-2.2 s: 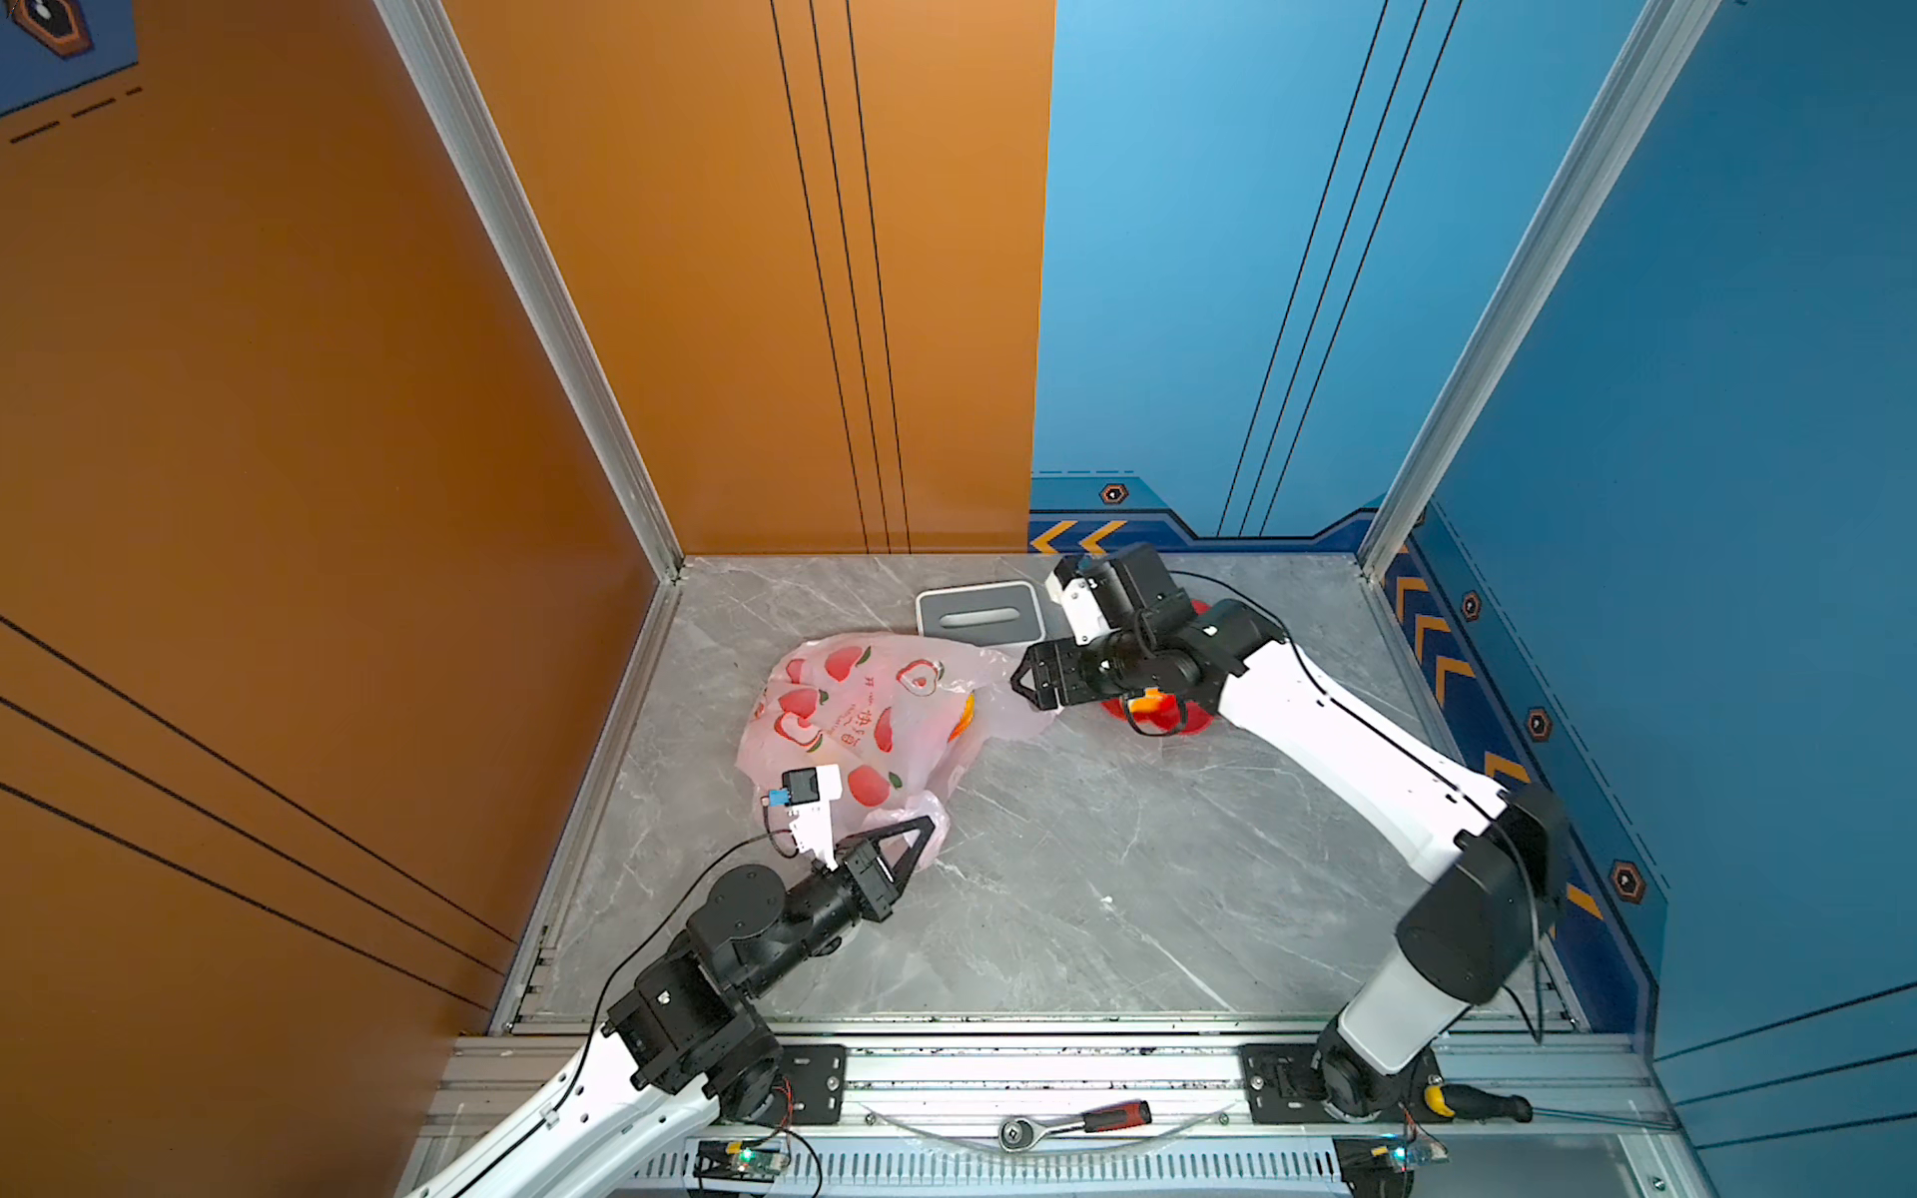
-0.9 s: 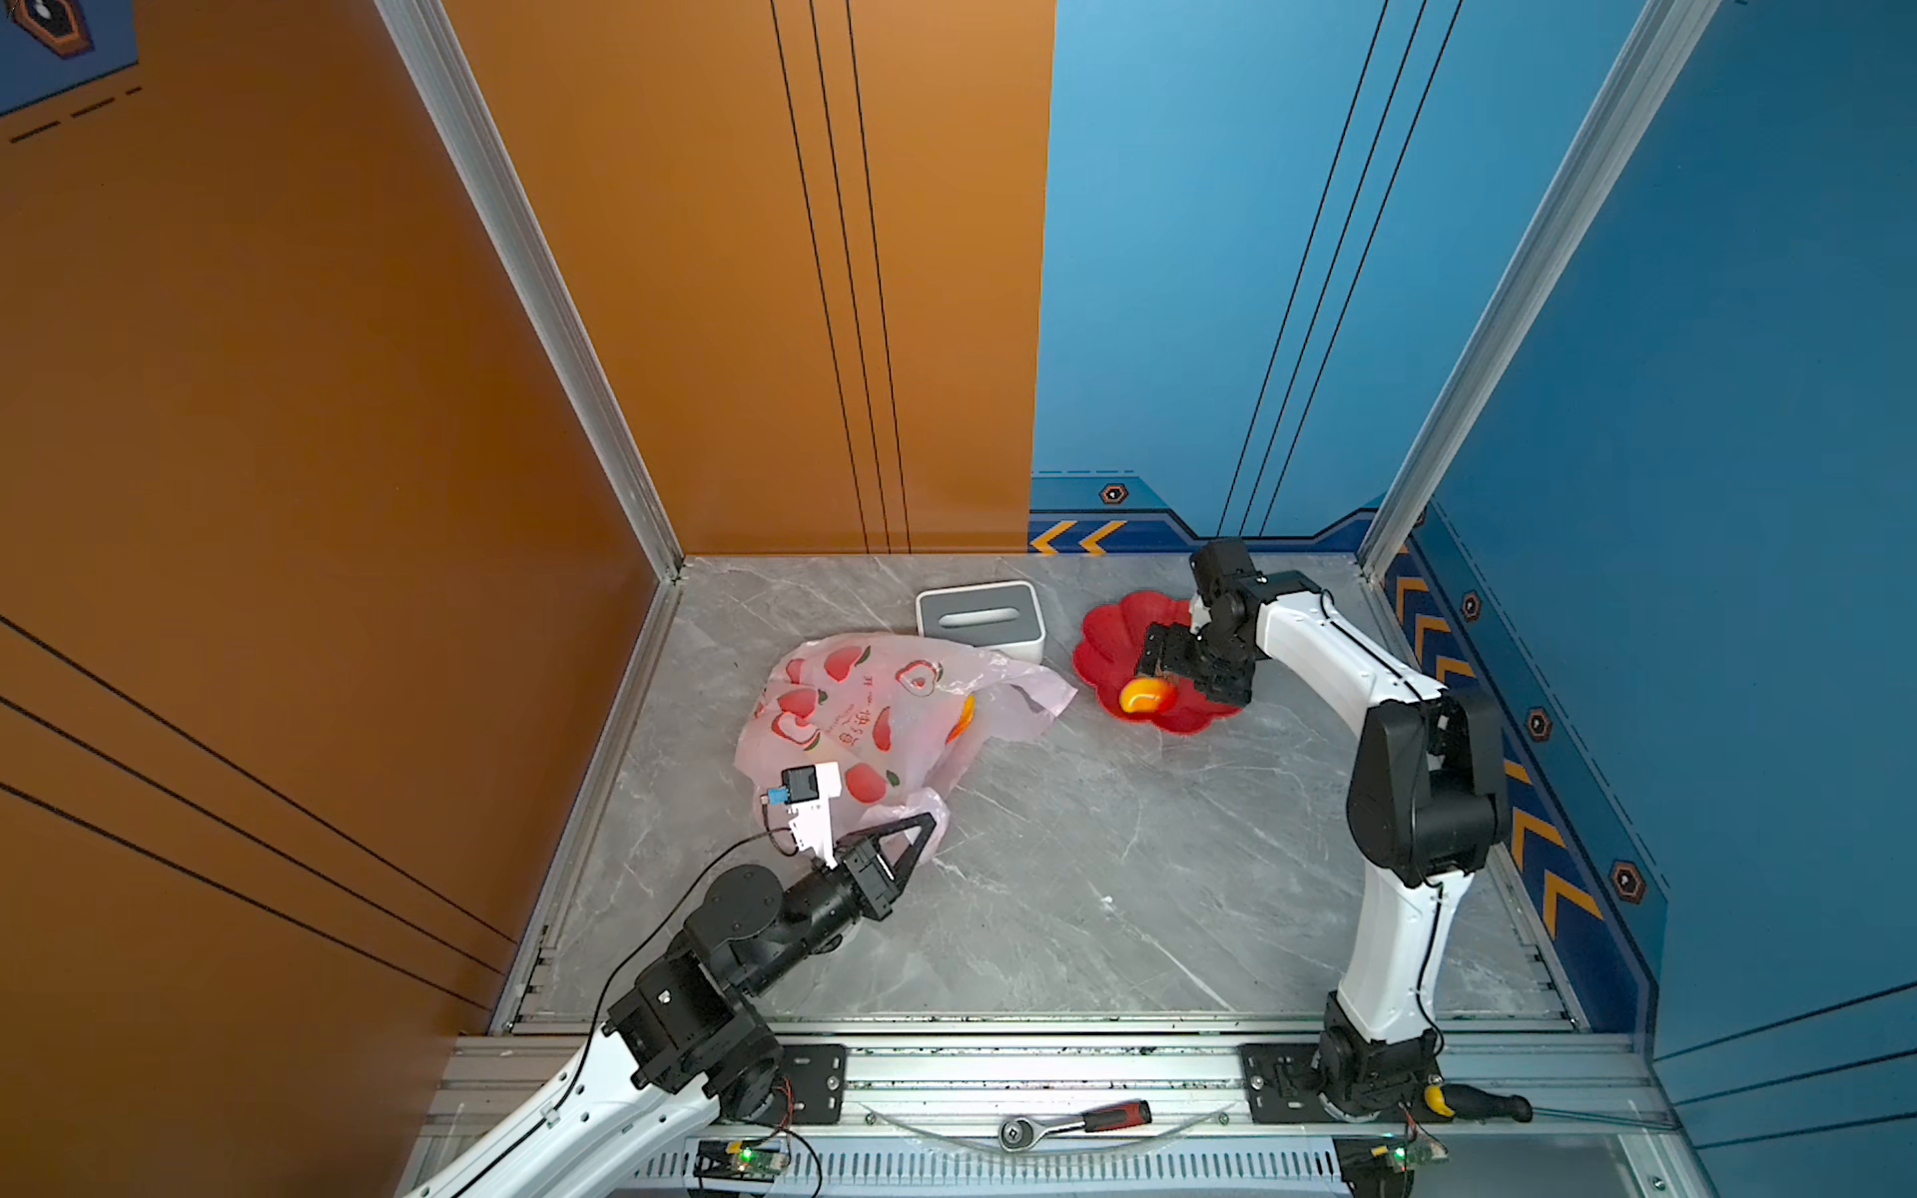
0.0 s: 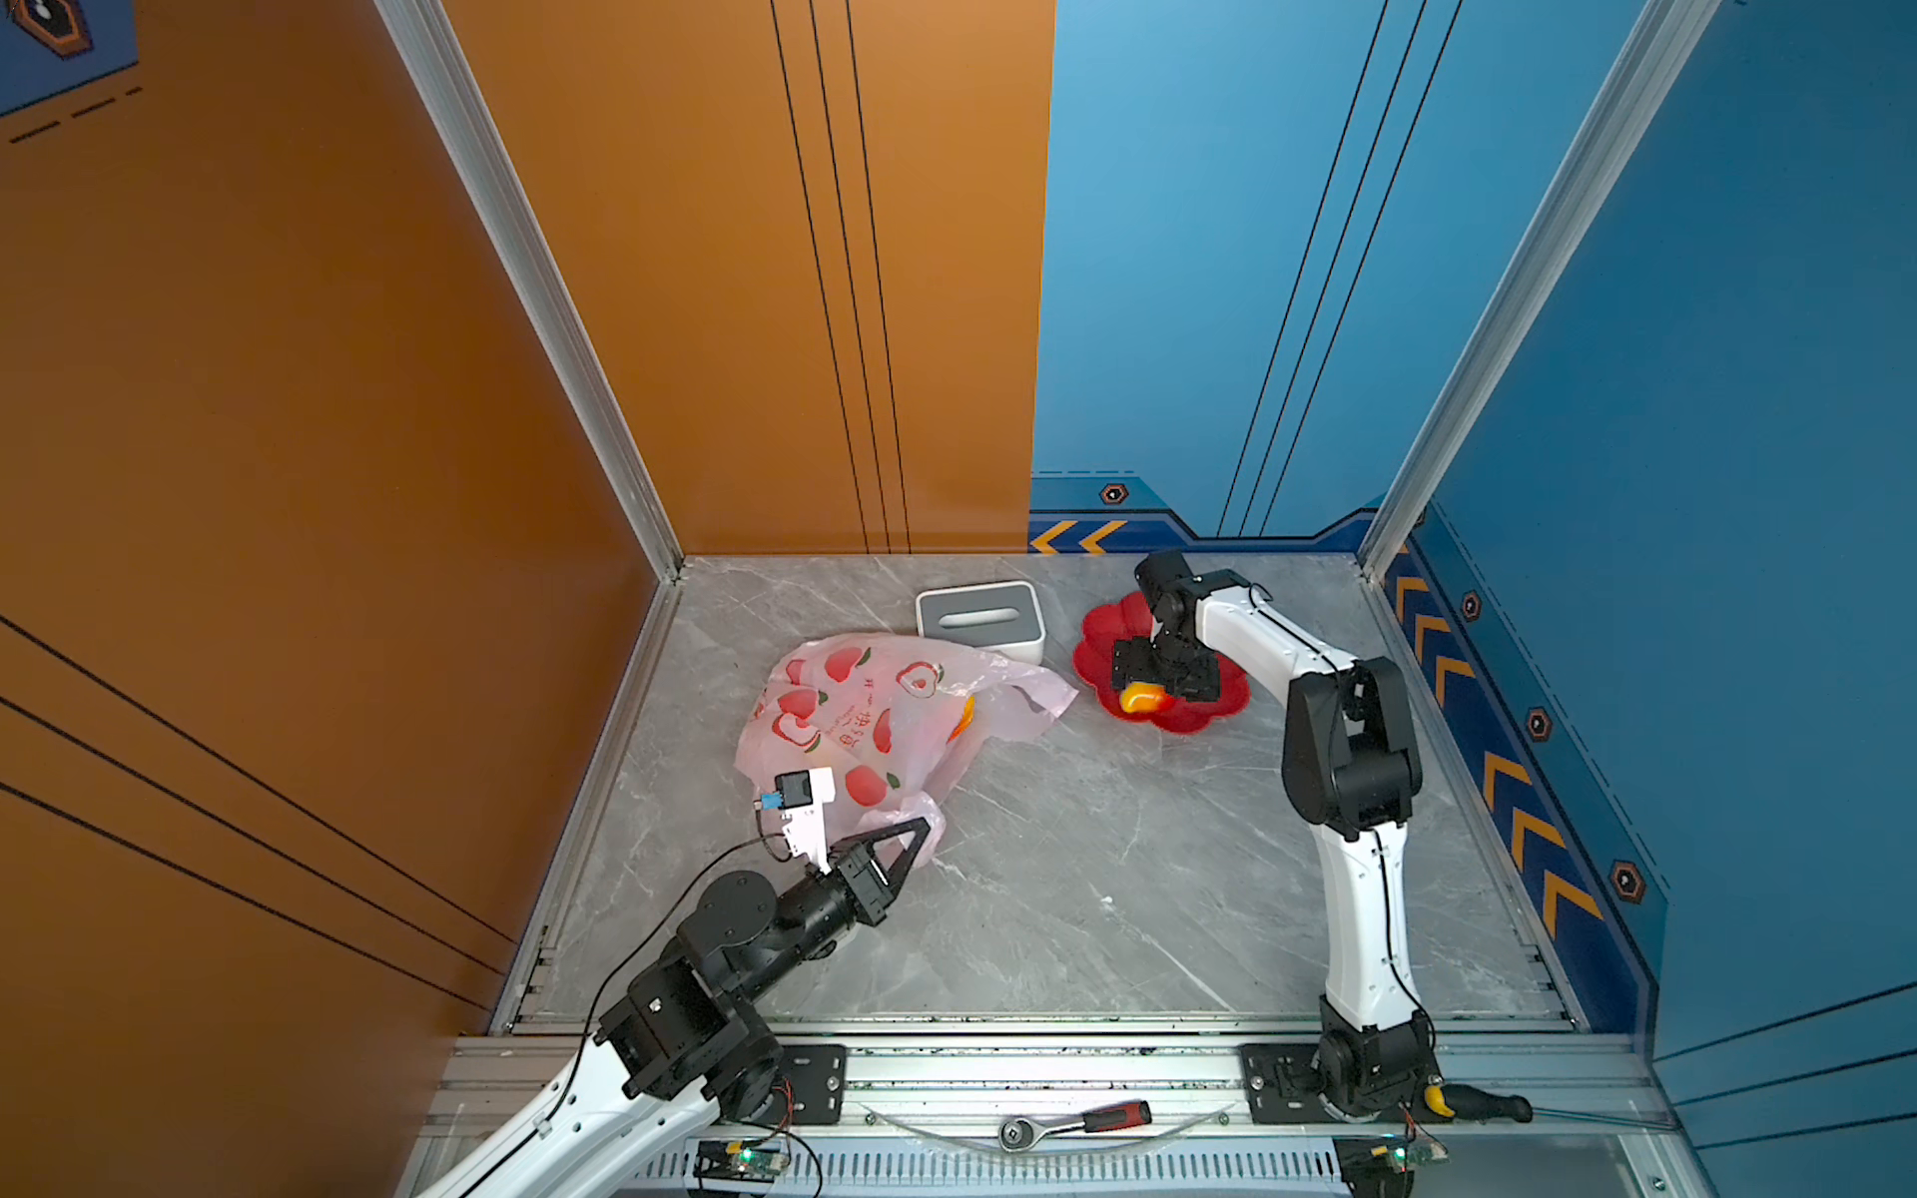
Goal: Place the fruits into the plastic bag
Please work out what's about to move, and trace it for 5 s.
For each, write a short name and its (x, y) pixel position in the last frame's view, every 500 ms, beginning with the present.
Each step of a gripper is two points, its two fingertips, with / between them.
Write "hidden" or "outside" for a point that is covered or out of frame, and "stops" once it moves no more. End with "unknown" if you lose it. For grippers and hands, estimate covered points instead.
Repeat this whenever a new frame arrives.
yellow-orange fruit: (1144, 695) (1144, 695) (1143, 695) (1140, 699) (1148, 692) (1159, 658) (1156, 616) (1093, 658) (988, 785) (962, 803) (942, 778)
robot's right gripper: (1120, 688)/(1186, 698) (1121, 686)/(1185, 695) (1121, 687)/(1182, 695) (1120, 696)/(1176, 702) (1124, 696)/(1172, 700) (1149, 639)/(1189, 661) (1143, 579)/(1160, 613) (1055, 626)/(1073, 654) (957, 771)/(996, 772) (927, 800)/(969, 791) (910, 786)/(952, 778)

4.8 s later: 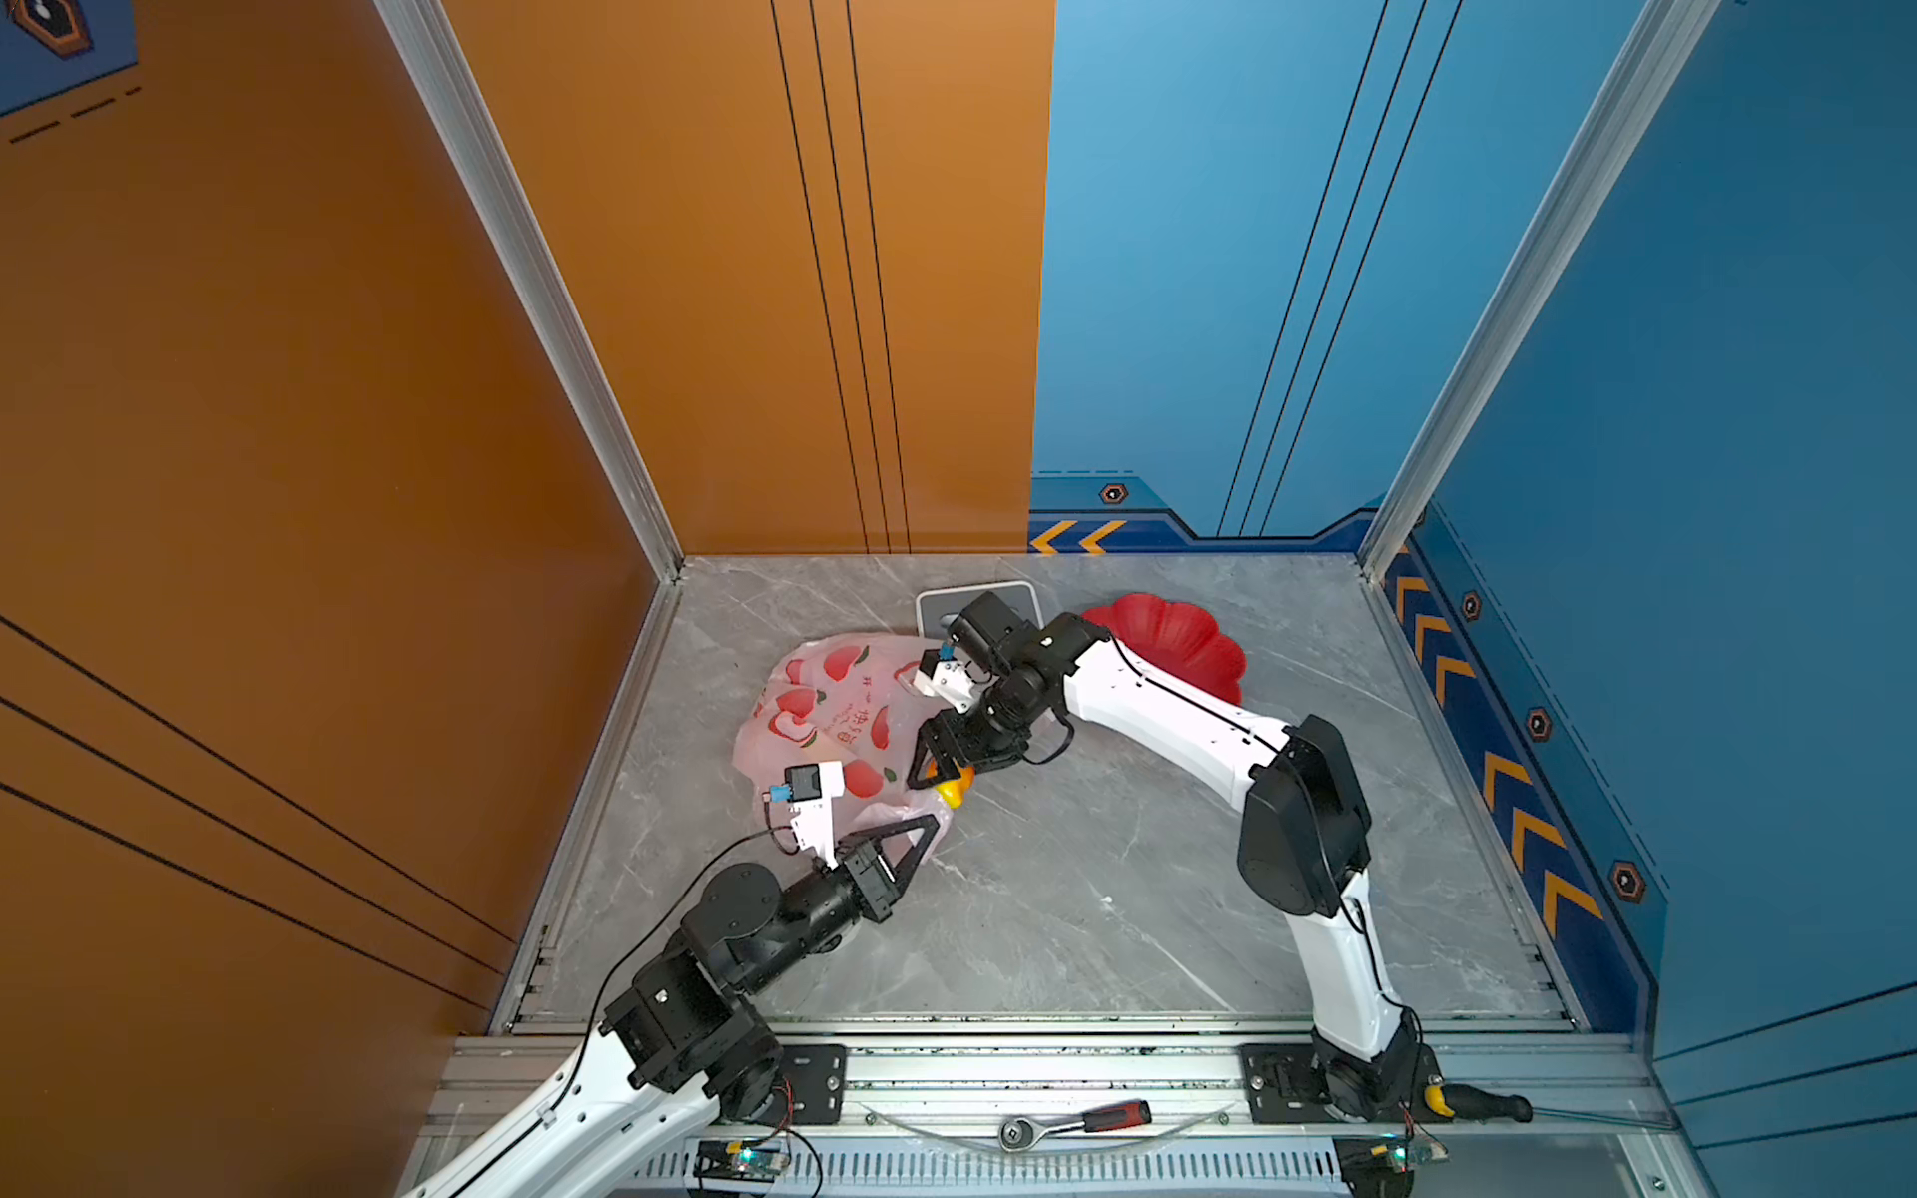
yellow-orange fruit: (953, 785) (926, 767) (926, 719) (914, 713) (914, 755) (911, 761) (913, 776) stops
robot's right gripper: (915, 784)/(957, 775) (894, 770)/(936, 763) (899, 706)/(943, 711) (883, 681)/(931, 696) (875, 675)/(924, 692) (888, 679)/(938, 691) (908, 710)/(960, 713) (962, 728)/(1022, 724) (1085, 663)/(1148, 670) (1084, 669)/(1135, 692) (1031, 691)/(1081, 710)

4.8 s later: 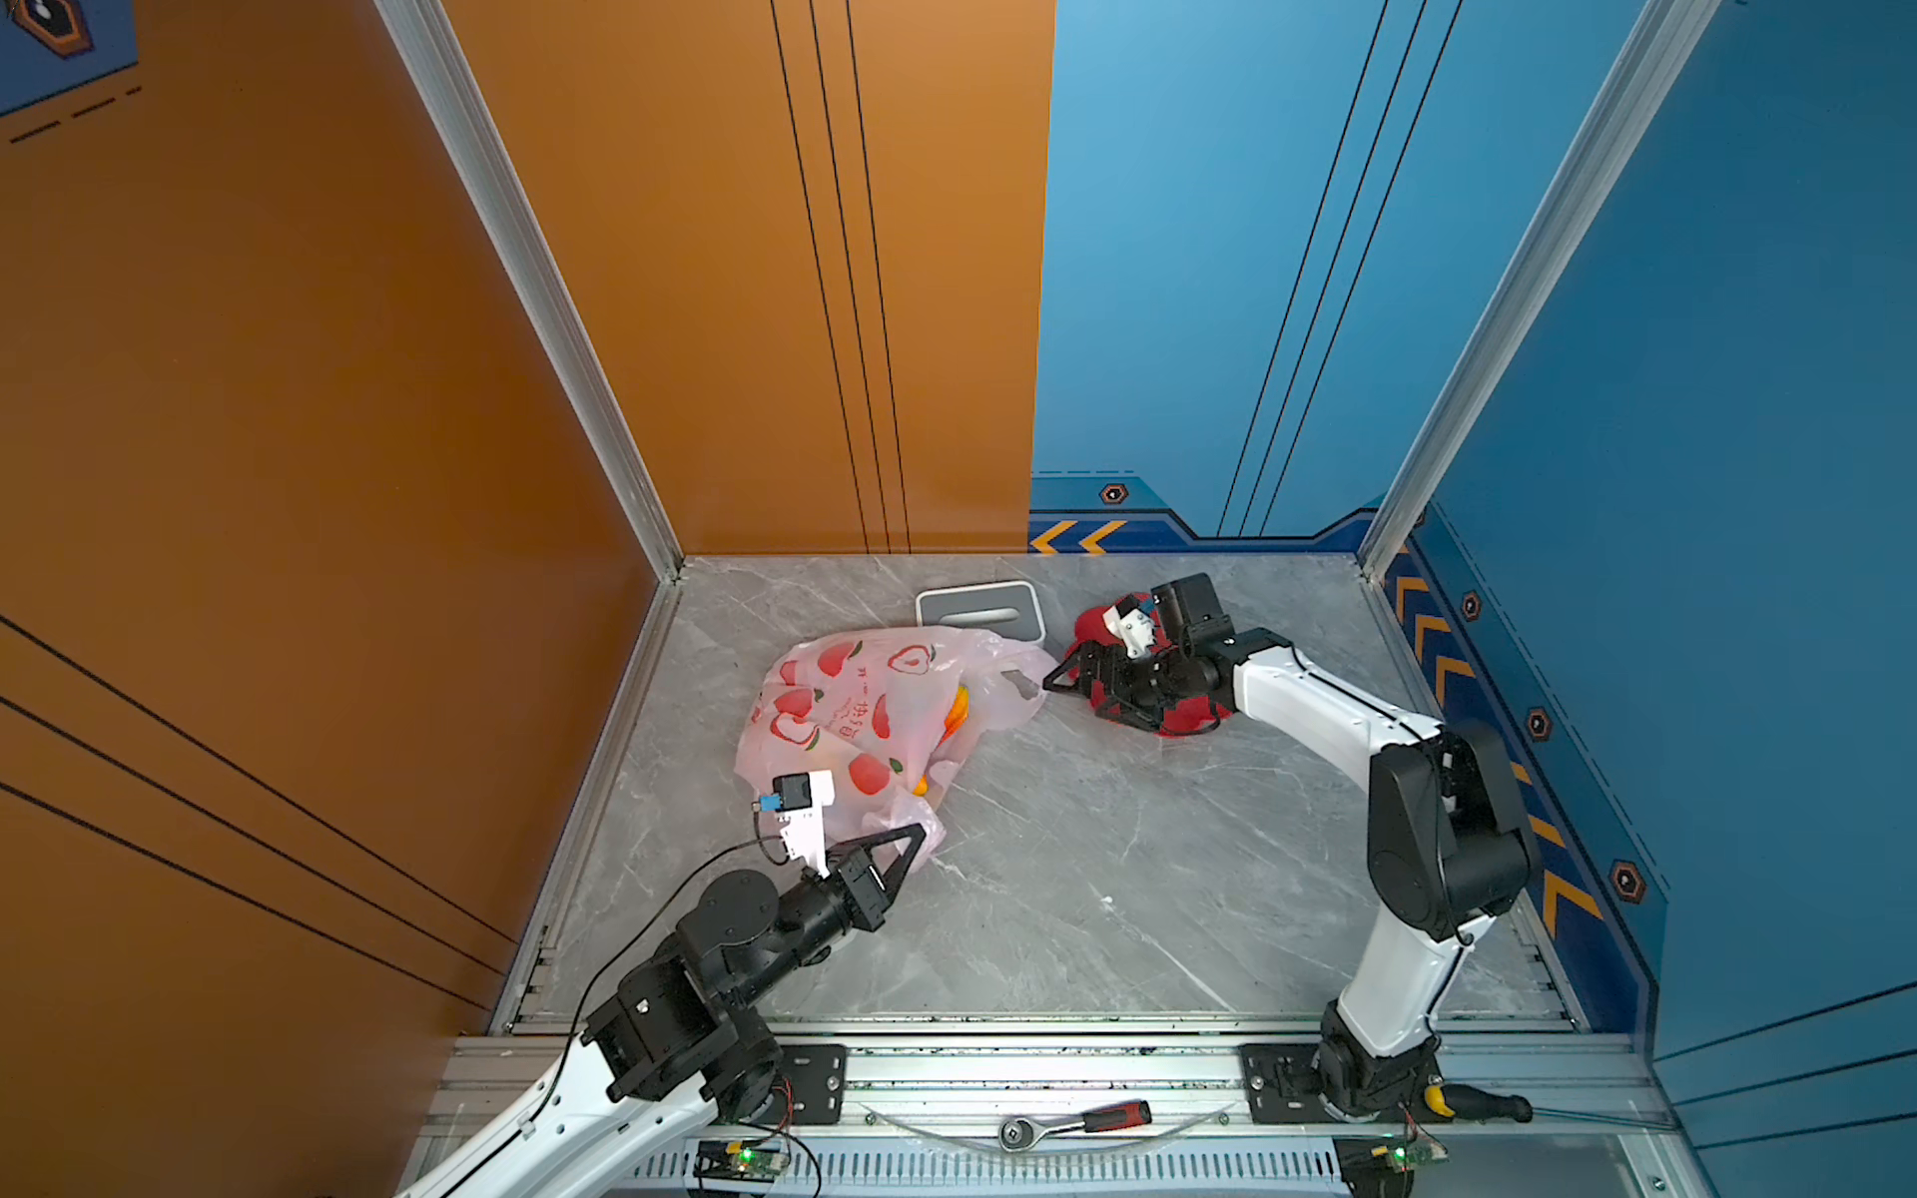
yellow-orange fruit: (914, 785) (914, 785) (914, 785) (914, 785) (914, 785) (914, 785) (914, 787) (915, 766) (929, 752) (1007, 772) (1019, 761)
pink plastic bag: (875, 728) (875, 728) (873, 728) (872, 728) (874, 728) (875, 728) (877, 732) (902, 716) (948, 695) (1017, 726) (1021, 767)
robot's left gripper: (924, 832)/(924, 832) (921, 834)/(922, 834) (913, 840)/(914, 840) (909, 843)/(910, 843) (904, 846)/(905, 846) (898, 846)/(899, 846) (897, 846)/(897, 846) (880, 829)/(881, 829) (870, 732)/(870, 732) (919, 690)/(920, 690) (929, 695)/(930, 694)
robot's right gripper: (1048, 686)/(1095, 711) (1002, 695)/(1059, 691) (1000, 692)/(1054, 684) (1000, 683)/(1050, 675) (1020, 666)/(1065, 659) (1025, 657)/(1066, 650) (1040, 655)/(1045, 654) (1036, 625)/(1038, 625) (1032, 503)/(1034, 502) (1058, 525)/(1060, 524) (1031, 647)/(1032, 647)

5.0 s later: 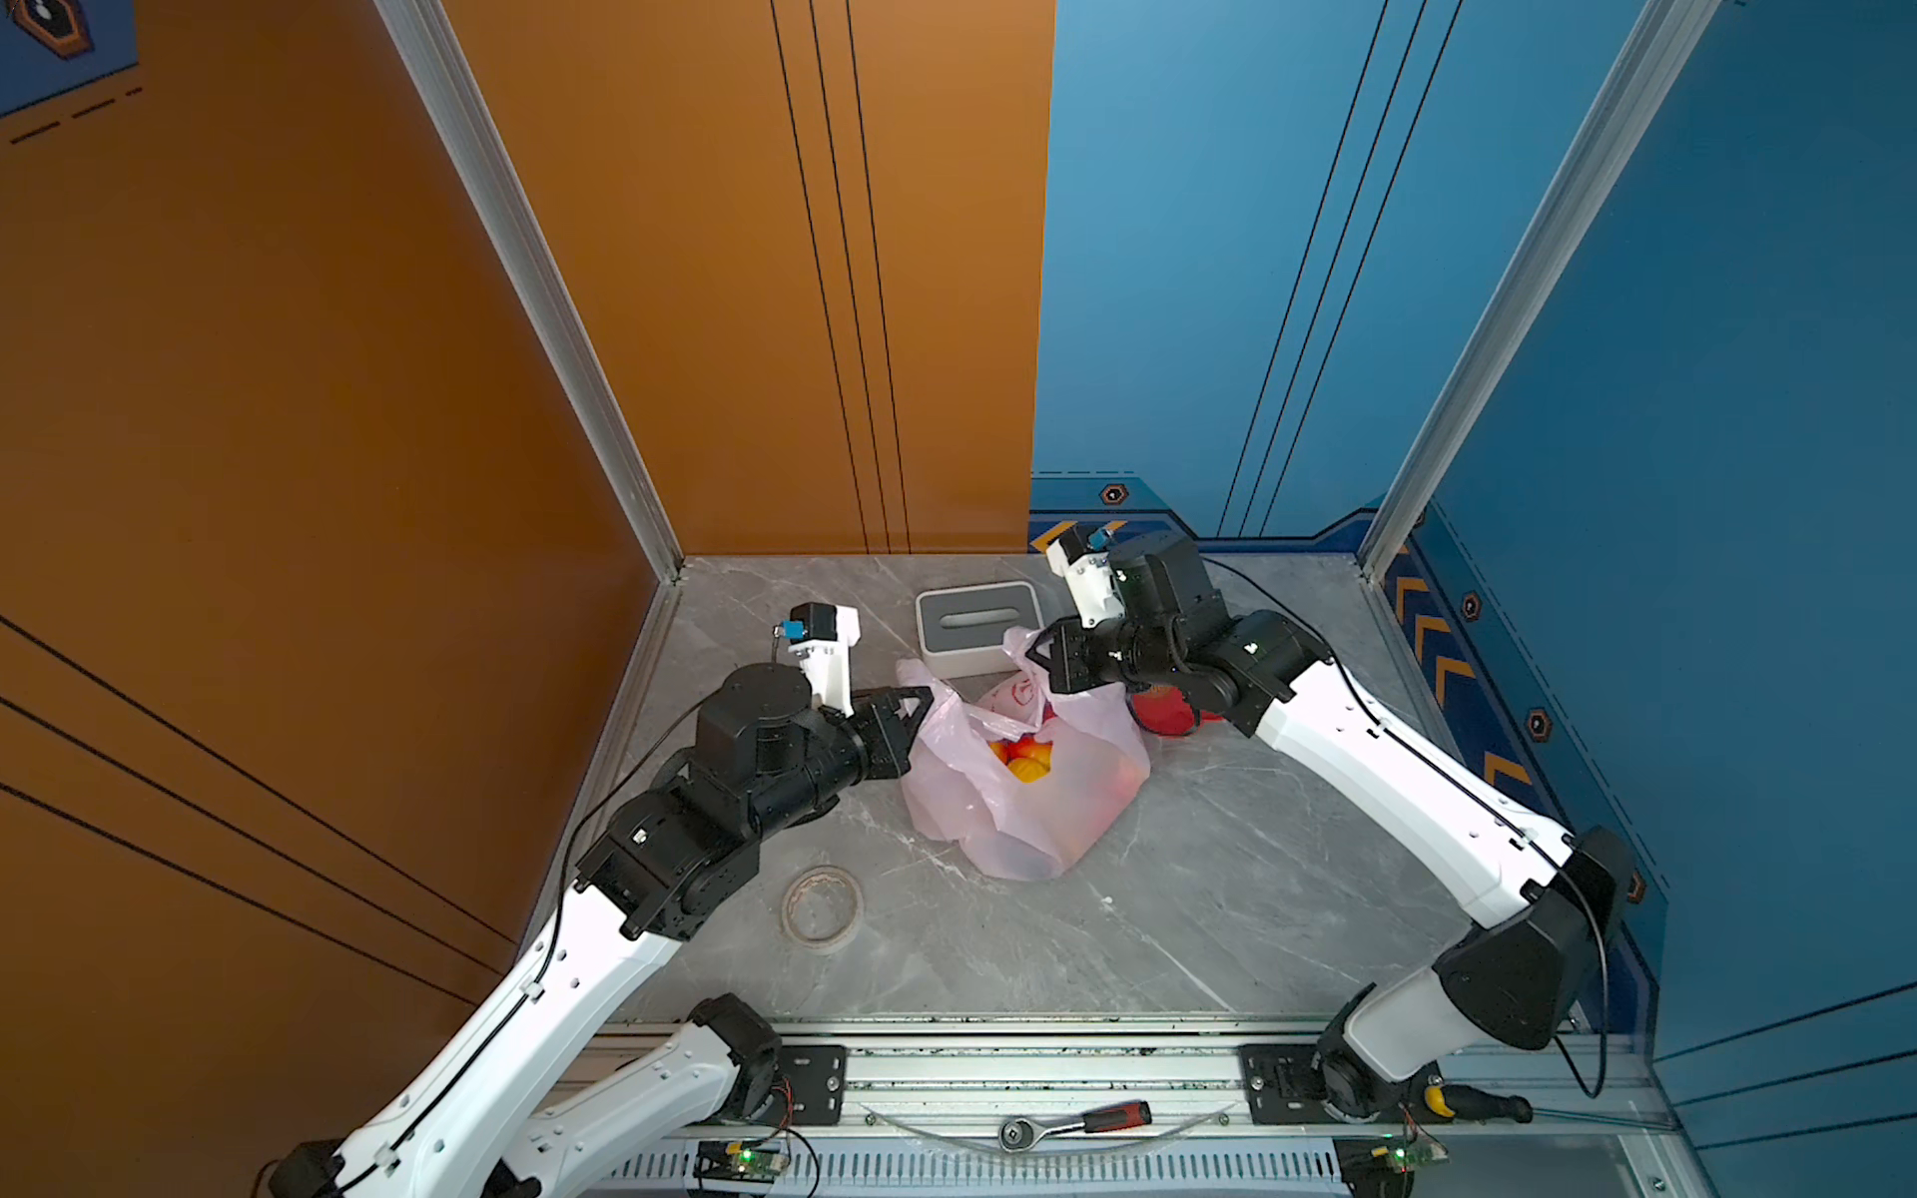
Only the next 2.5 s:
robot's left gripper: (929, 694)/(930, 694) (955, 677)/(956, 676) (924, 691)/(985, 676) (820, 703)/(892, 697) (736, 735)/(824, 719) (701, 759)/(781, 740)
robot's right gripper: (1030, 648)/(1031, 648) (1033, 616)/(1035, 616) (1035, 653)/(1078, 650) (1169, 588)/(1235, 598) (1311, 662)/(1392, 690) (1258, 721)/(1333, 733)

